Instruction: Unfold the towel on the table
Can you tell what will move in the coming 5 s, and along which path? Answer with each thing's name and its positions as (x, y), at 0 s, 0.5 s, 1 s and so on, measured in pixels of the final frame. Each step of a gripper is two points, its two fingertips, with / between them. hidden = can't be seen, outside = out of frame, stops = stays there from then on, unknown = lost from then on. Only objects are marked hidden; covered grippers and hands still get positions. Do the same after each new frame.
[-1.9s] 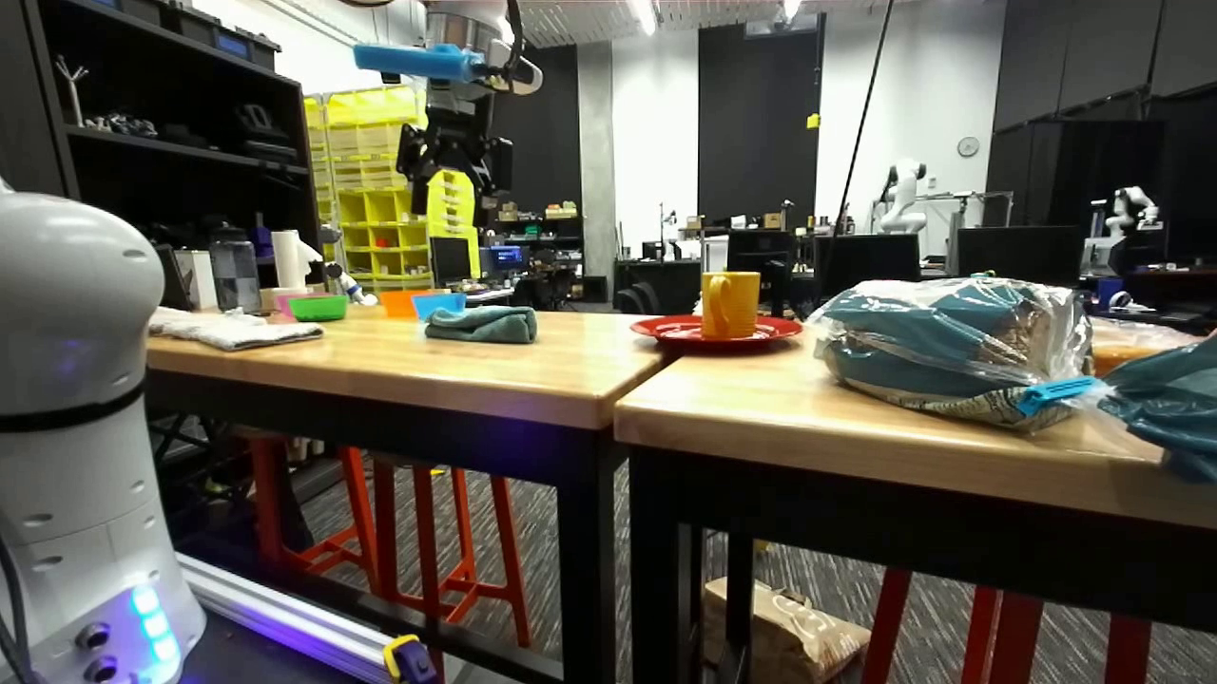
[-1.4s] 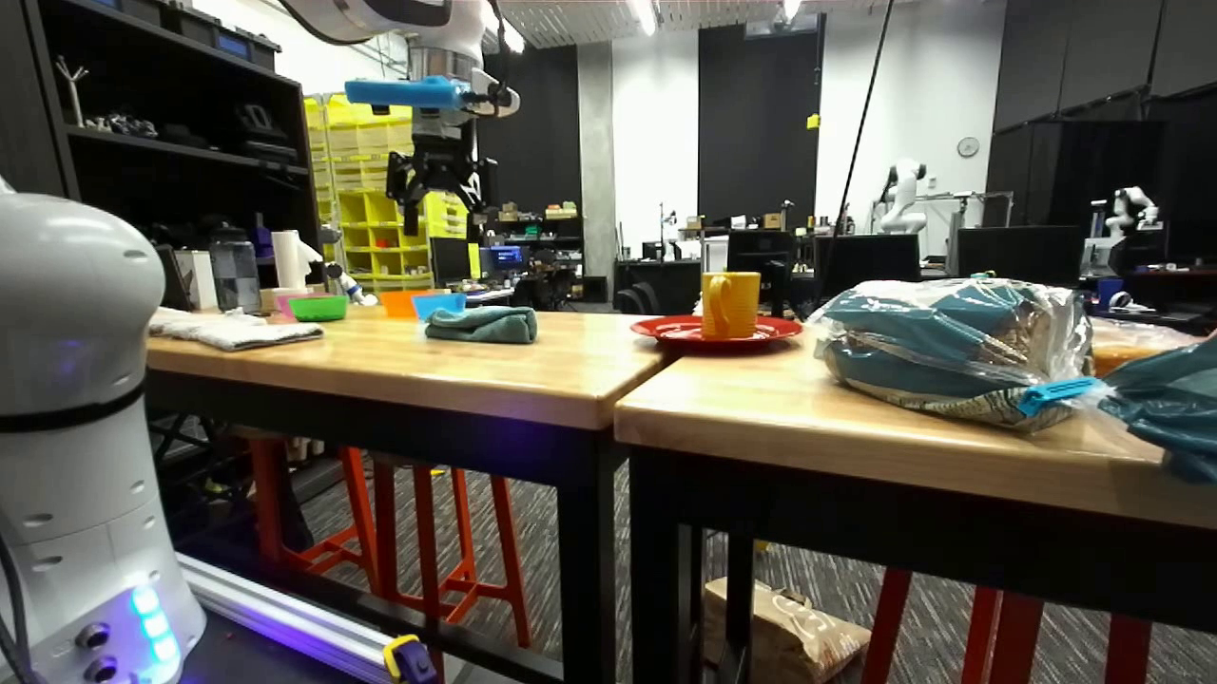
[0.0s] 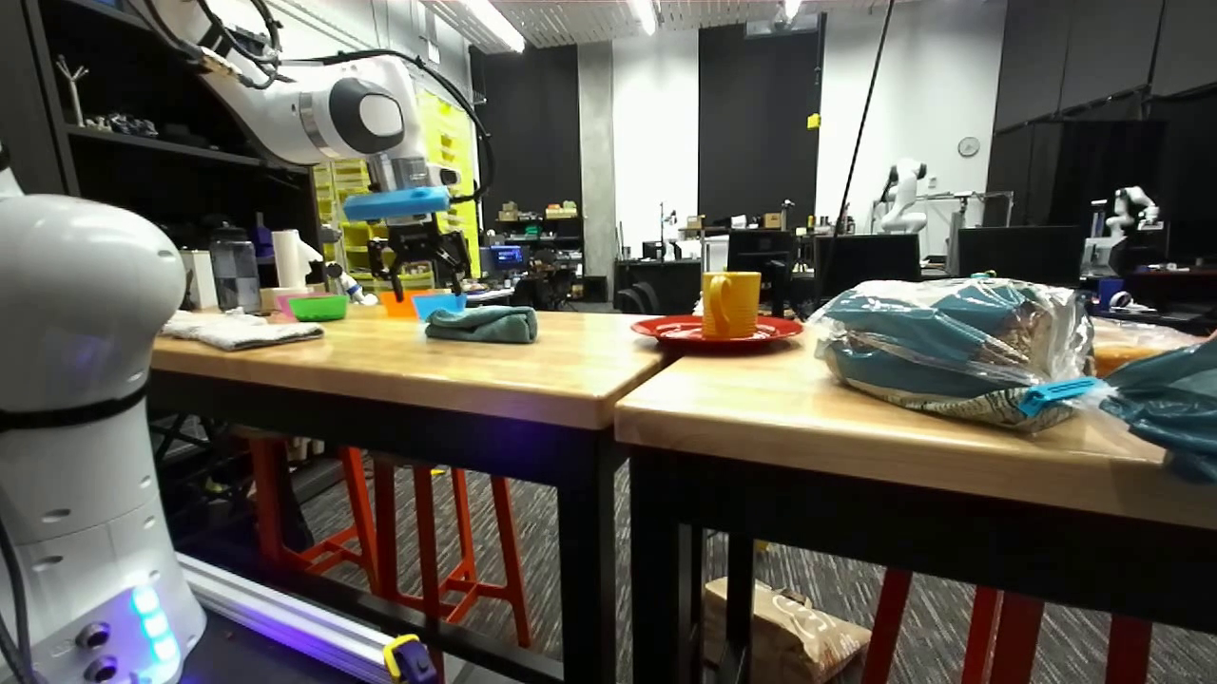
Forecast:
teal towel: (483, 325) (483, 325) (483, 325) (485, 322) (473, 306) (439, 272) (412, 238) (402, 204) (358, 189) (315, 181) (306, 181)
gripper: (457, 298)/(405, 304) (465, 312)/(413, 321) (455, 321)/(430, 326) (448, 317)/(446, 317) (439, 270)/(437, 270) (436, 186)/(434, 186) (414, 102)/(412, 102) (380, 50)/(378, 50) (334, 15)/(332, 15) outside outside

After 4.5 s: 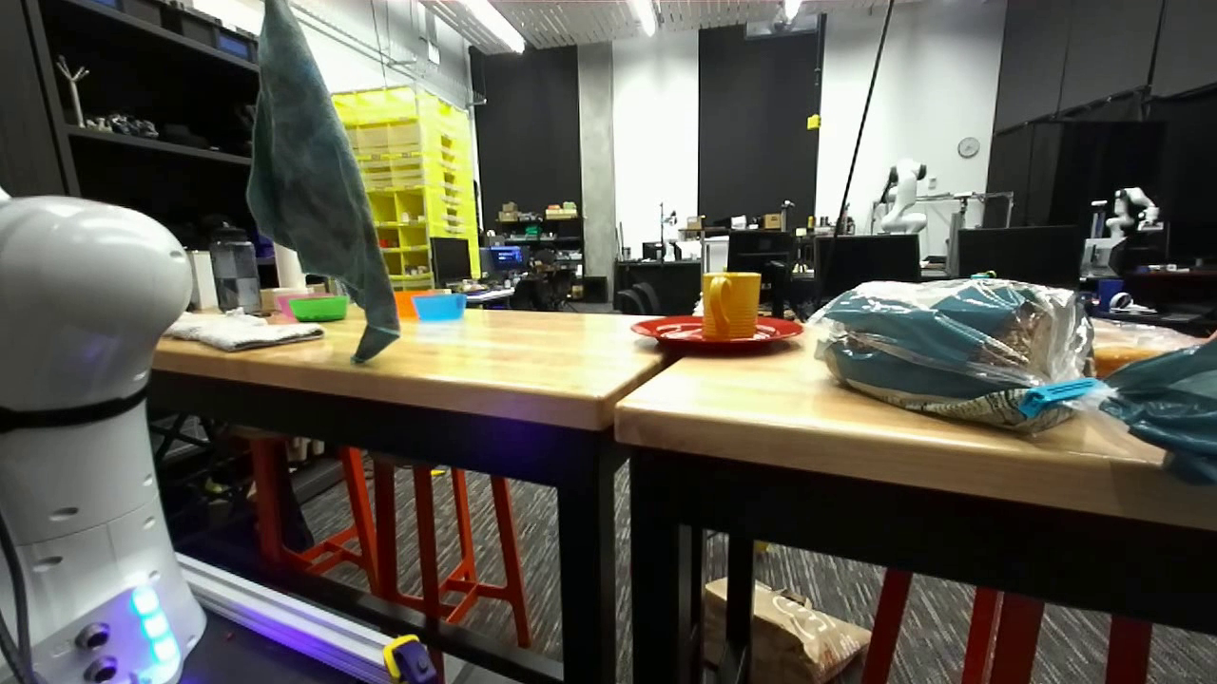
teal towel: (316, 181) (306, 181) (286, 178) (243, 172) (213, 173) (254, 196) (322, 232) (372, 250) (415, 274) (429, 311) (430, 325)
gripper: outside outside (248, 3)/(246, 3) outside outside (230, 8)/(228, 7) (321, 78)/(319, 78) (385, 123)/(384, 122) (427, 155)/(426, 154) (451, 160)/(424, 153) (457, 131)/(406, 118)

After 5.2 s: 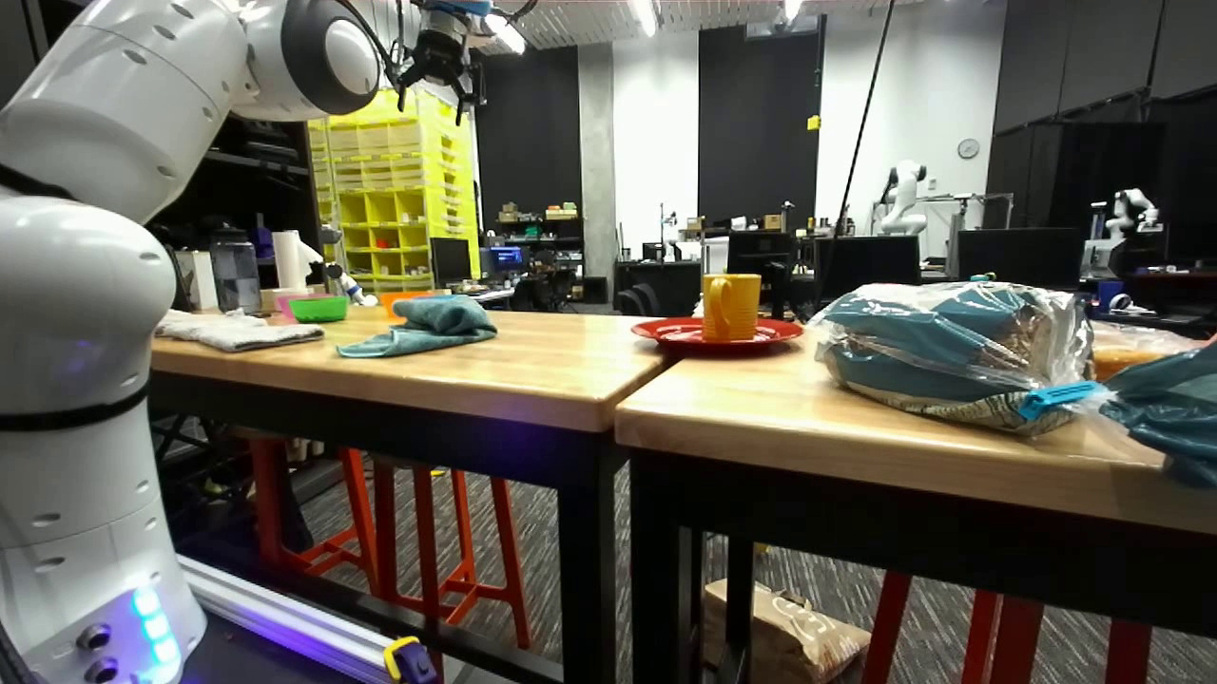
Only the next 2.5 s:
gripper: (454, 126)/(402, 112) (469, 131)/(417, 119) (486, 152)/(436, 141) (467, 156)/(416, 140) (457, 162)/(407, 140) (459, 184)/(413, 155)

